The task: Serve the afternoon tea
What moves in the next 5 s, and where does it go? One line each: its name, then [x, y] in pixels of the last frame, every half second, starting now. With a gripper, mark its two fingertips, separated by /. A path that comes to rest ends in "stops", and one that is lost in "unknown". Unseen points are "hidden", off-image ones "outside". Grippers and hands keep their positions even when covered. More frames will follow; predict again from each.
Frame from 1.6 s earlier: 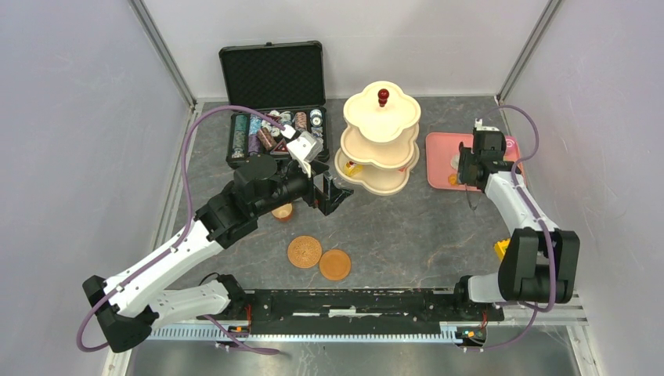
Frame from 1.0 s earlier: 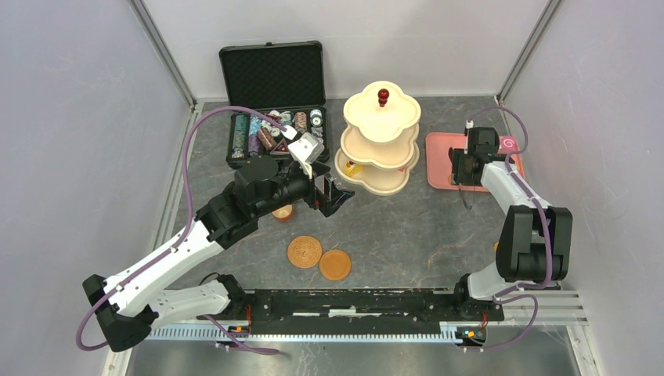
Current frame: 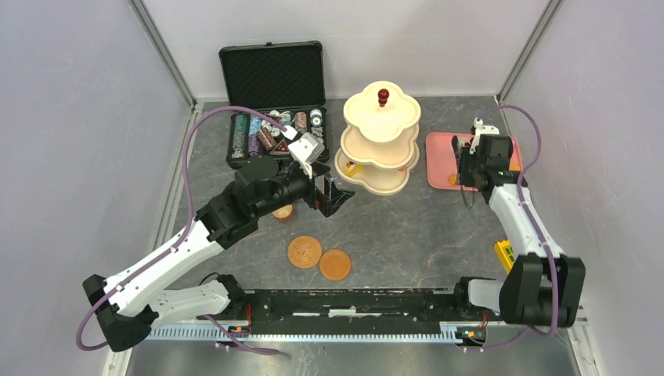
black-tipped metal tongs: [464, 169] [441, 162] [420, 156] [413, 155] [424, 155] [470, 165] [497, 165] stops
robot's left gripper: [331, 169]/[354, 191] [331, 169]/[354, 191] [331, 169]/[354, 191] [332, 170]/[355, 192] [333, 170]/[355, 192] [334, 171]/[356, 192] [336, 174]/[358, 196] [346, 186]/[368, 212] stops
robot's right gripper: [458, 176]/[470, 177] [415, 170]/[425, 168] [410, 159]/[419, 157] [404, 155]/[418, 153] [414, 156]/[431, 154] [474, 173]/[491, 176] [495, 167]/[513, 172] [495, 160]/[514, 165] [496, 163]/[513, 167] [495, 164]/[508, 167] [494, 162]/[505, 165]

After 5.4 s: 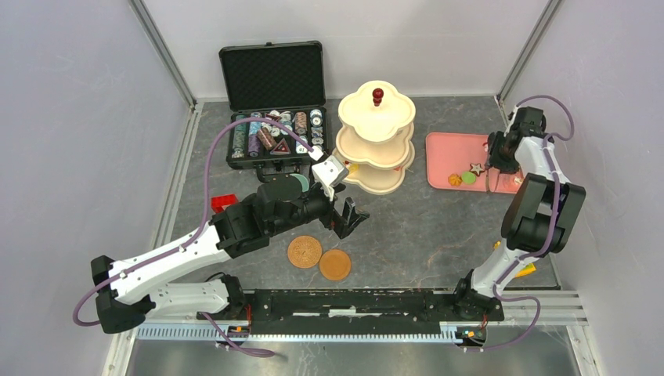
black-tipped metal tongs: [493, 164] [458, 183] [433, 198] [413, 192] [405, 178] [403, 174] [422, 174] [457, 182] [491, 190] [505, 195] [502, 197]
pink swirl roll cake: [491, 145] [449, 160] [419, 168] [395, 165] [387, 155] stops
robot's left gripper: [346, 187]/[368, 213] [344, 186]/[367, 211] [333, 178]/[359, 202] [344, 156]/[371, 182] [340, 163]/[366, 189] [336, 167]/[362, 193] [335, 166]/[362, 192] [335, 166]/[361, 191] [342, 173]/[367, 201] [346, 177]/[371, 206] [352, 177]/[376, 207]
robot's right gripper: [487, 167]/[498, 171] [448, 181]/[459, 181] [427, 208]/[437, 207] [408, 201]/[417, 199] [398, 186]/[407, 184] [396, 184]/[411, 180] [412, 182]/[426, 179] [456, 187]/[471, 187] [497, 198]/[513, 202] [502, 199]/[519, 205] [498, 202]/[514, 209]

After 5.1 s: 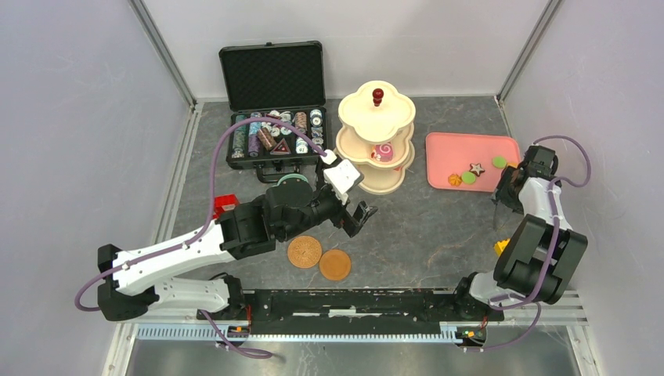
black-tipped metal tongs: [501, 197] [499, 200] [494, 197] [465, 180] [432, 197] [406, 198] [361, 182] [353, 165] [361, 168] [367, 174] [374, 185]
round salmon-pink pastry: hidden hidden hidden [468, 150] [420, 163] [385, 166] [337, 150] [334, 132] [345, 136] [349, 138] [350, 140]
robot's left gripper: [352, 177]/[376, 207] [350, 180]/[375, 209] [348, 180]/[373, 209] [331, 173]/[359, 199] [325, 169]/[355, 194] [320, 167]/[351, 190] [307, 162]/[340, 184] stops
robot's right gripper: [497, 202]/[513, 209] [494, 206]/[508, 213] [495, 200]/[505, 204] [459, 187]/[469, 188] [428, 205]/[437, 204] [400, 213]/[408, 210] [359, 190]/[367, 187] [353, 173]/[362, 170] [364, 175]/[373, 172] [363, 176]/[376, 172] [361, 180]/[375, 174]

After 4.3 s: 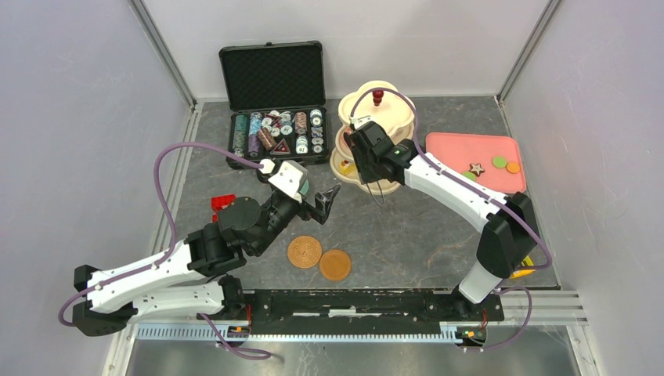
black-tipped metal tongs: [364, 169] [371, 180] [378, 191] [407, 197] [453, 201] [463, 195] [461, 197] [460, 197] [454, 191] [450, 188] [453, 195]
robot's left gripper: [306, 163]/[338, 185] [306, 163]/[338, 185] [304, 161]/[337, 182] [306, 152]/[340, 173] [318, 155]/[351, 179] [316, 163]/[347, 188] stops
robot's right gripper: [364, 176]/[373, 172] [362, 179]/[377, 173] [370, 191]/[383, 184] [403, 214]/[415, 208] [457, 204]/[471, 204] [458, 197]/[473, 197] [457, 205]/[472, 205] [456, 207]/[469, 207] [448, 197]/[459, 197] [445, 189]/[459, 187] [451, 204]/[467, 203]

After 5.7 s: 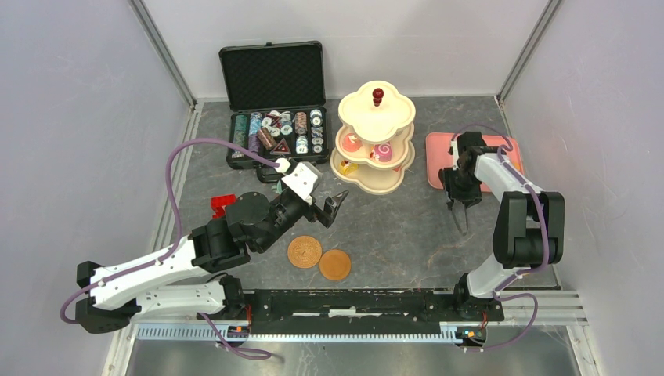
black-tipped metal tongs: [455, 198] [456, 200] [459, 191] [458, 190] [455, 194] [455, 195] [455, 185] [444, 145] [412, 122] [405, 123] [406, 124]
orange flower-shaped cookie: hidden hidden [447, 170] [447, 170] hidden hidden hidden [439, 110] [400, 86] [393, 89] [393, 101]
robot's right gripper: [450, 207]/[464, 207] [452, 208]/[463, 208] [455, 197]/[465, 197] [454, 197]/[465, 197] [451, 201]/[466, 200] [452, 202]/[463, 201] [456, 197]/[464, 196] [439, 145]/[448, 143] [408, 135]/[417, 132] [403, 133]/[413, 130] [403, 134]/[416, 130]

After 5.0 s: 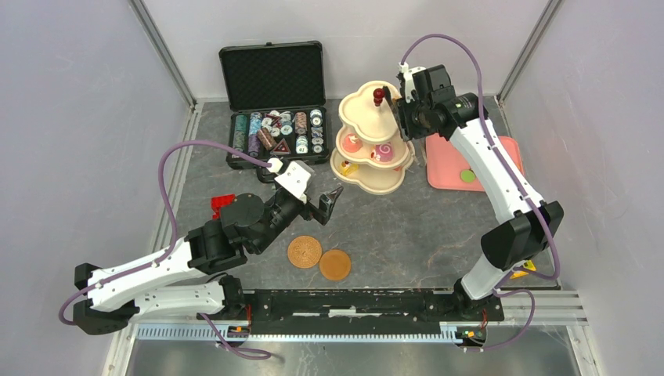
black-tipped metal tongs: [406, 124] [433, 115] [468, 174] [450, 197] [438, 200] [440, 202] [446, 202] [464, 178] [469, 188] [470, 195] [471, 194]
robot's right gripper: [403, 134]/[416, 130] [430, 126]/[444, 123] [471, 197]/[483, 198] [441, 211]/[454, 212] [429, 216]/[457, 219] [431, 209]/[454, 214] [440, 209]/[453, 211] [459, 183]/[476, 187] [463, 197]/[481, 201] [462, 203]/[477, 207] [463, 203]/[475, 207]

